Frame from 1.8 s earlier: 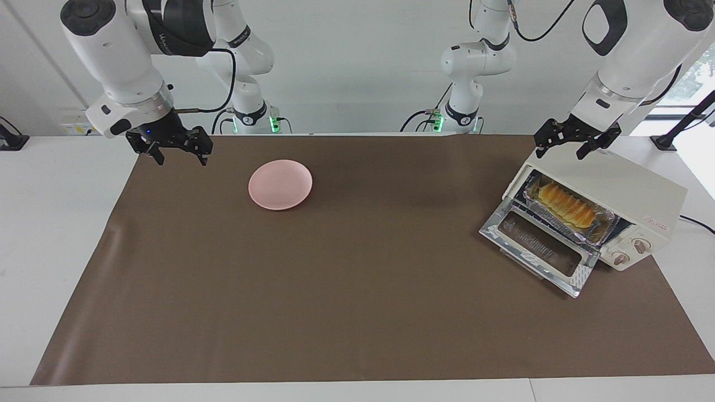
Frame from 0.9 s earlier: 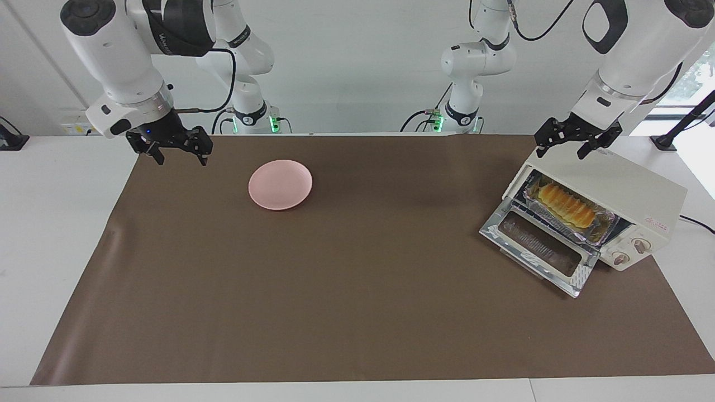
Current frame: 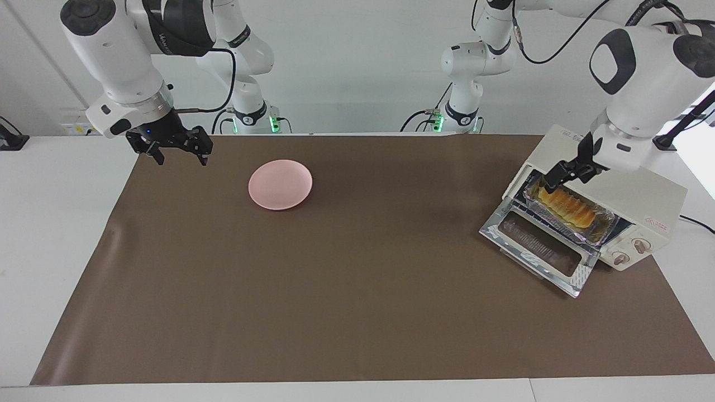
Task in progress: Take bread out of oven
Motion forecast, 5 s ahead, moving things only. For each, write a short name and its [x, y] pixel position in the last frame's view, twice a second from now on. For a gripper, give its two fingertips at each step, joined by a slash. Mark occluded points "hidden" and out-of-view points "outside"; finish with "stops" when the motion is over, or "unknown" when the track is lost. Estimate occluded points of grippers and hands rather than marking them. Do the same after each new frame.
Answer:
golden ridged bread loaf: [566, 205] [566, 205] [566, 205] [566, 206] [563, 210] [549, 219] [461, 231] [394, 231] [373, 224] stops
aluminium foil tray: [567, 209] [567, 209] [567, 209] [567, 209] [565, 213] [551, 221] [460, 232] [390, 231] [367, 223] stops
robot's left gripper: [553, 215]/[581, 198] [546, 247]/[566, 222] [546, 244]/[564, 220] [543, 245]/[561, 222] [548, 239]/[554, 230] [529, 243]/[530, 243] [412, 248]/[413, 248] [358, 236]/[359, 236] [342, 229]/[343, 229] [336, 228]/[346, 228] [336, 223]/[369, 220]

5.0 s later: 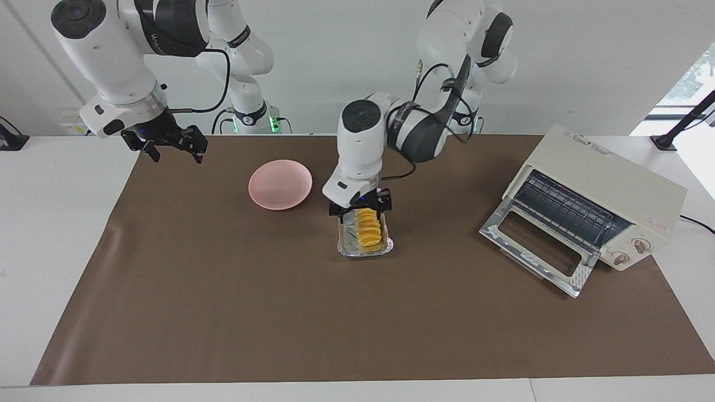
golden ridged bread loaf: [368, 223] [368, 223] [368, 223] [368, 223] [368, 223] [366, 225] [335, 240] [294, 255] [287, 254] stops
aluminium foil tray: [363, 221] [363, 221] [363, 221] [363, 221] [363, 221] [362, 223] [329, 238] [285, 253] [277, 253] stops
robot's left gripper: [341, 221]/[374, 218] [458, 177]/[493, 168] [517, 151]/[552, 144] [520, 135]/[556, 132] stops
robot's right gripper: [159, 159]/[199, 160] [179, 160]/[218, 158] [265, 193]/[301, 185] [315, 210]/[345, 205] [316, 217]/[345, 214] [327, 218]/[339, 218] [319, 225]/[319, 226] [257, 242]/[257, 242] [256, 241]/[260, 241] [234, 235]/[263, 232] [258, 242]/[289, 240]

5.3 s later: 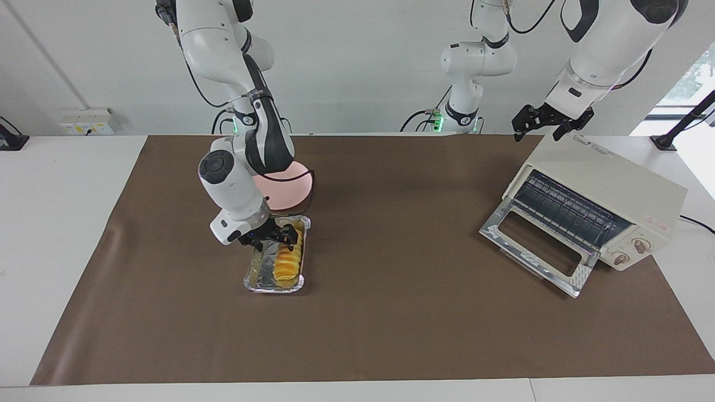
golden ridged bread loaf: [288, 255] [288, 255] [284, 255] [276, 232] [273, 197] [276, 188] stops
robot's right gripper: [261, 249]/[290, 249] [272, 247]/[297, 248] [282, 249]/[289, 249] [276, 223]/[279, 223] [273, 173]/[276, 173] [276, 175]/[279, 175] [276, 178]/[284, 178] [258, 173]/[288, 171] [223, 172]/[257, 170] [189, 143]/[229, 141] [179, 151]/[218, 150]

